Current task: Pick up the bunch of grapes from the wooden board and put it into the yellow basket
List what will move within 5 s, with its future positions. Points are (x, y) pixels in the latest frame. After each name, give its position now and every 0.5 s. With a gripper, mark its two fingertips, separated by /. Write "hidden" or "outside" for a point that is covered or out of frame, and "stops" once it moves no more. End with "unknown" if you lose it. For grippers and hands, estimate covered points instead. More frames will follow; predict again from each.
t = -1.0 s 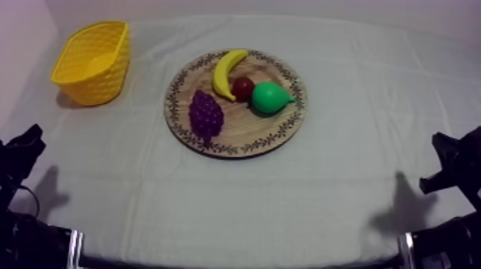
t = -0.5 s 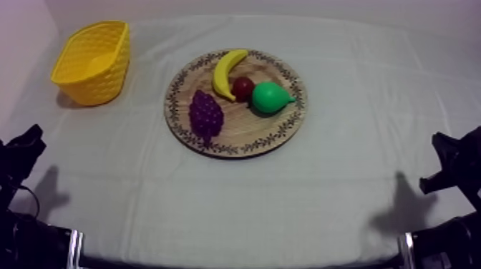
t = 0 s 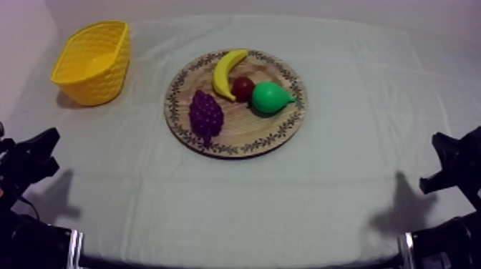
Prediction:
purple bunch of grapes: (206, 117) (206, 117) (206, 117) (206, 117) (206, 117) (206, 117) (206, 117) (206, 117) (206, 117) (201, 117) (180, 90)
robot's left gripper: (58, 138)/(58, 138) (74, 130)/(74, 130) (103, 96)/(103, 96) (165, 74)/(165, 74) (181, 90)/(199, 93) (166, 90)/(213, 101) (173, 95)/(221, 107) (181, 105)/(226, 117) (184, 109)/(226, 120) (186, 110)/(216, 118) (178, 76)/(211, 85)

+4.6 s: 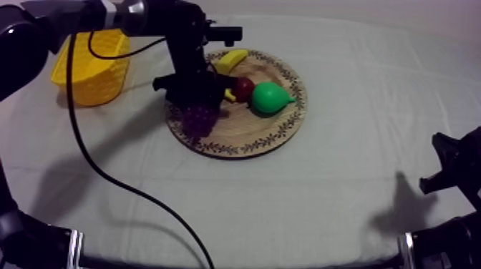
purple bunch of grapes: (200, 117) (175, 84) (151, 50) (123, 23) (83, 21) (81, 36) (89, 54) (95, 69) stops
robot's left gripper: (184, 107)/(215, 116) (175, 68)/(209, 76) (157, 44)/(191, 50) (110, 19)/(139, 20) (68, 19)/(95, 17) (70, 37)/(96, 34) (80, 52)/(109, 49) (71, 52)/(108, 46) (57, 51)/(89, 46) (53, 80)/(76, 78) (55, 117)/(59, 117)

